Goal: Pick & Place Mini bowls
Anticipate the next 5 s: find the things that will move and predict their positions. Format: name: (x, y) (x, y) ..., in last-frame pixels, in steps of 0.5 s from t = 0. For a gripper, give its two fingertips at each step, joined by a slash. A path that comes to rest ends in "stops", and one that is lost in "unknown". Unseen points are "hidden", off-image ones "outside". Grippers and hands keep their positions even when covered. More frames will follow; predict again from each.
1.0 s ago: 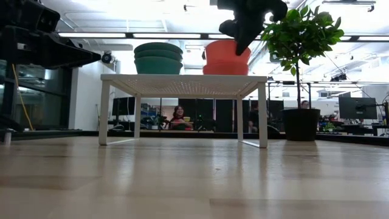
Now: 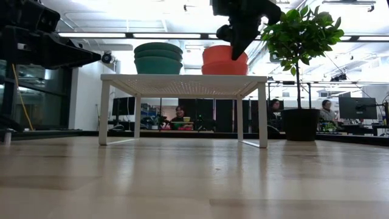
red mini bowl: (226, 57) (225, 66) stops
robot's right gripper: (233, 60)/(233, 60) (232, 59)/(229, 61) (231, 58)/(226, 61) (230, 52)/(225, 54) (238, 25)/(234, 29) (275, 16)/(275, 17) (294, 39)/(294, 39) (285, 69)/(285, 69) (296, 78)/(295, 78) (311, 78)/(311, 78) (308, 75)/(308, 75)

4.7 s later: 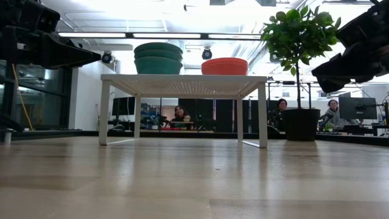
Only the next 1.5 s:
robot's right gripper: (312, 75)/(312, 75) (297, 63)/(297, 63) (295, 50)/(295, 50) (295, 50)/(295, 50)

